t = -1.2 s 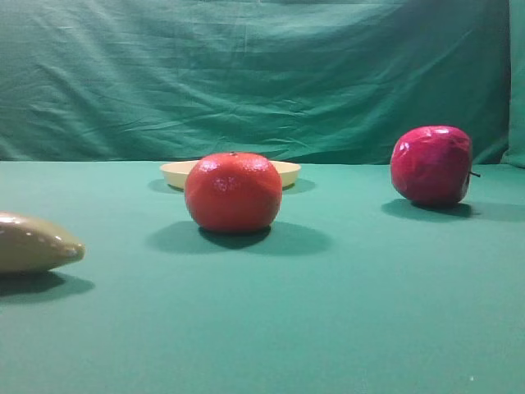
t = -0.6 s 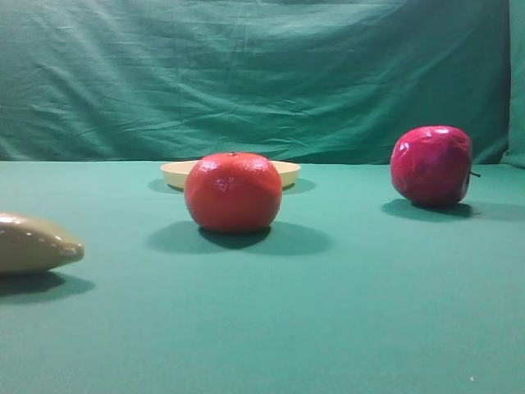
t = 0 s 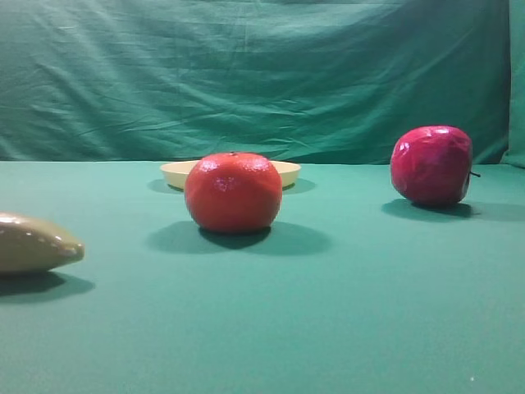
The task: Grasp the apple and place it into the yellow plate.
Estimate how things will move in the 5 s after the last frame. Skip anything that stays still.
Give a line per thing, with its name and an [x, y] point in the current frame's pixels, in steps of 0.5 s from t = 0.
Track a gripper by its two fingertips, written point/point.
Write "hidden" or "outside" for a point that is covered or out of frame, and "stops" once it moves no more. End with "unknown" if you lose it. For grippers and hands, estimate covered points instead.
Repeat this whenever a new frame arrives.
dark red apple: [431, 166] [431, 166] [431, 166] [431, 166] [431, 166] [431, 166] [431, 166] [418, 161] [352, 138] [285, 114] [246, 110]
black robot gripper: outside outside outside outside outside outside [420, 70]/[454, 73] [389, 132]/[459, 127] [322, 123]/[387, 120] [256, 114]/[315, 113] [216, 108]/[272, 108]

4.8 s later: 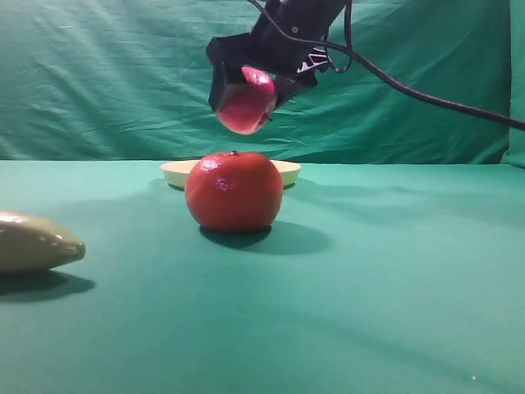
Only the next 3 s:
dark red apple: [245, 100] [248, 124] [250, 148] [226, 147] stops

